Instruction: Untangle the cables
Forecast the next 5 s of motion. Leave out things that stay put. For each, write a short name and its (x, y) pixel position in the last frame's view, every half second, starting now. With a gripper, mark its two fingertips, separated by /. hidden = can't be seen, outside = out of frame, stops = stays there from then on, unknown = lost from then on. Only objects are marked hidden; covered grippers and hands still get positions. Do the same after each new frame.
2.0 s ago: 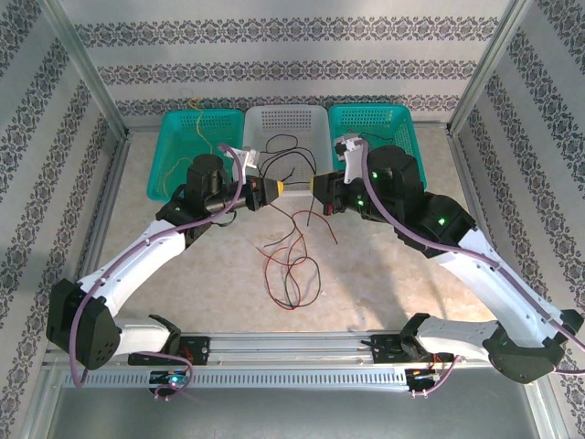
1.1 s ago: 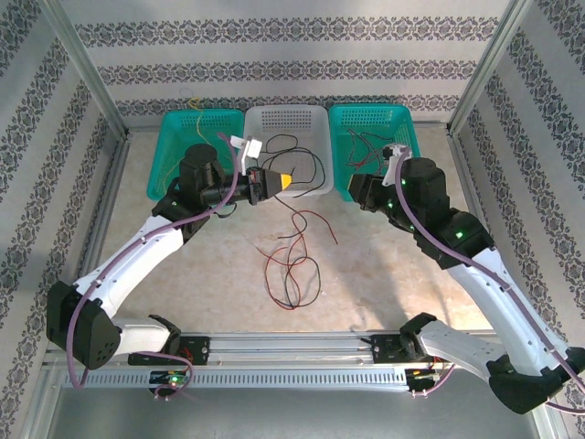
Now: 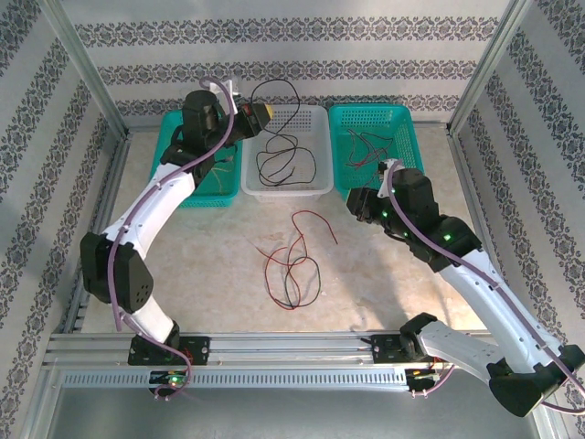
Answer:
black cable: (277, 134) (283, 159) (286, 162) (289, 165) stops
black cable: (301, 283) (301, 283) (301, 283) (301, 283) (301, 283) (301, 283) (301, 283) (300, 276) (296, 241) (294, 210) (301, 199)
robot's left gripper: (269, 110)/(269, 110) (268, 115)/(283, 109) (248, 138)/(268, 132) (240, 177)/(257, 174) (241, 180)/(257, 176) (241, 180)/(256, 177) (241, 181)/(256, 178) (240, 181)/(256, 178) (245, 179)/(260, 177) (272, 182)/(283, 183) (292, 189)/(297, 191)
robot's right gripper: (351, 195)/(358, 197) (350, 199)/(358, 201) (325, 226)/(335, 228) (309, 256)/(320, 257) (309, 279)/(319, 280) (313, 284)/(324, 286) (313, 286)/(324, 288) (316, 289)/(320, 289) (316, 264)/(316, 264) (318, 208)/(318, 208) (322, 198)/(323, 198)

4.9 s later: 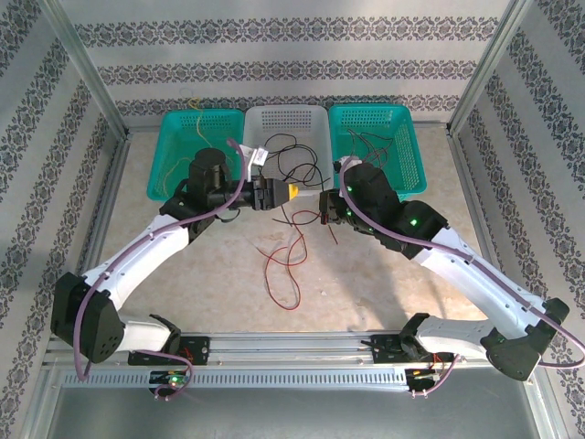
black cable: (300, 200) (303, 195) (303, 187) (291, 167) (282, 161) (287, 166) stops
red cable: (299, 238) (299, 238) (299, 238) (299, 238) (299, 238) (299, 238) (299, 238) (300, 240) (300, 231) (311, 208) (333, 189)
robot's left gripper: (289, 188)/(297, 190) (295, 187)/(295, 187) (296, 183)/(296, 183) (288, 158)/(288, 158) (269, 137)/(282, 134) (254, 153)/(276, 150) (212, 183)/(232, 176) (214, 184)/(233, 176) (220, 180)/(237, 173) (254, 163)/(262, 161) (304, 170)/(310, 174)
robot's right gripper: (322, 198)/(323, 198) (324, 196)/(332, 196) (328, 207)/(343, 208) (335, 209)/(350, 212) (335, 217)/(349, 221) (312, 234)/(325, 236) (272, 255)/(284, 253) (276, 263)/(284, 259) (281, 254)/(281, 253) (298, 192)/(298, 192) (321, 159)/(321, 159)

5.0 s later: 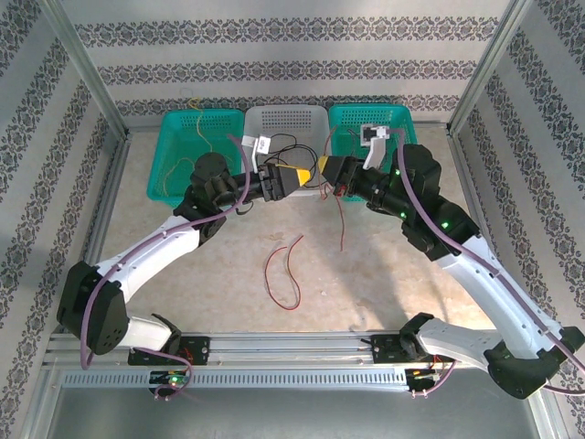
red cable: (333, 189) (331, 184) (336, 190) (340, 185) (332, 170) (317, 148) (317, 148) (315, 150) (309, 150) (324, 151) (349, 149)
robot's left gripper: (302, 171)/(308, 174) (318, 174)/(321, 183) (332, 188)/(333, 191) (335, 187)/(335, 187) (315, 163)/(315, 163) (302, 143)/(302, 143) (303, 137)/(303, 137) (304, 143)/(304, 143) (301, 140)/(301, 140) (301, 138)/(301, 138) (269, 140)/(280, 136)
robot's right gripper: (320, 161)/(320, 161) (325, 152)/(325, 152) (327, 147)/(327, 148) (329, 153)/(335, 154) (335, 189)/(350, 192) (332, 198)/(350, 200) (333, 194)/(352, 193) (326, 181)/(344, 178) (324, 185)/(324, 185) (326, 183)/(326, 183) (355, 156)/(356, 156)

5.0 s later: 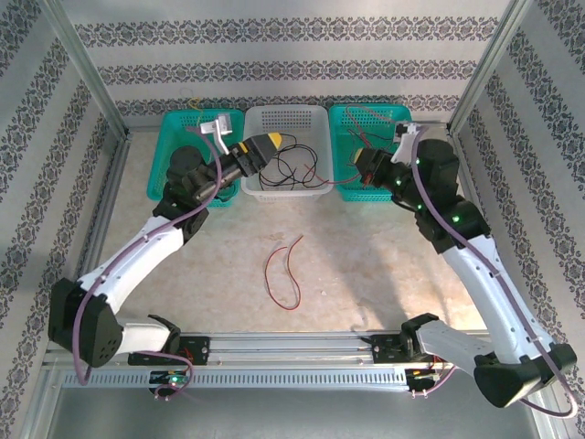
red cable: (349, 149) (381, 139) (378, 145) (374, 150) (369, 156) (366, 162) stops
red cable: (283, 273) (283, 273) (283, 273) (283, 273) (283, 273) (283, 273) (283, 273) (283, 273) (289, 251) (314, 214) (348, 188)
robot's left gripper: (265, 140)/(278, 136) (252, 158)/(271, 154) (254, 168)/(271, 164) (256, 170)/(272, 168) (257, 176)/(272, 174) (241, 187)/(258, 182) (221, 190)/(238, 183) (221, 191)/(238, 184) (232, 184)/(247, 178) (289, 170)/(300, 170) (320, 169)/(331, 178)
robot's right gripper: (358, 153)/(358, 153) (391, 140)/(391, 140) (390, 143)/(390, 143) (380, 137)/(390, 142) (337, 180)/(350, 182) (291, 262)/(303, 261) (286, 266)/(296, 265) (293, 270)/(293, 270) (292, 238)/(293, 238) (324, 203)/(324, 203) (352, 179)/(352, 179)

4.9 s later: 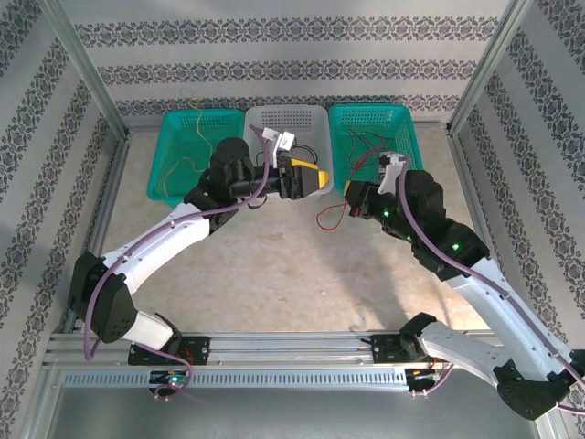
red cable: (347, 190) (348, 181) (346, 173) (327, 173) (307, 181) (314, 182) (359, 139) (384, 139) (373, 166) stops
robot's left gripper: (317, 169)/(328, 176) (329, 177)/(340, 193) (341, 187)/(349, 204) (342, 197)/(342, 197) (339, 196)/(340, 196) (338, 196)/(339, 197) (292, 181)/(318, 197) (225, 183)/(260, 186) (193, 188)/(228, 182) (148, 209)/(181, 198) (158, 214)/(190, 208)
robot's right gripper: (347, 185)/(347, 185) (359, 167)/(360, 167) (351, 160)/(351, 160) (347, 150)/(353, 153) (331, 168)/(343, 173) (332, 169)/(332, 169) (378, 117)/(378, 117) (398, 105)/(399, 106) (388, 115)/(404, 121) (378, 170)/(411, 178) (393, 209)/(425, 216)

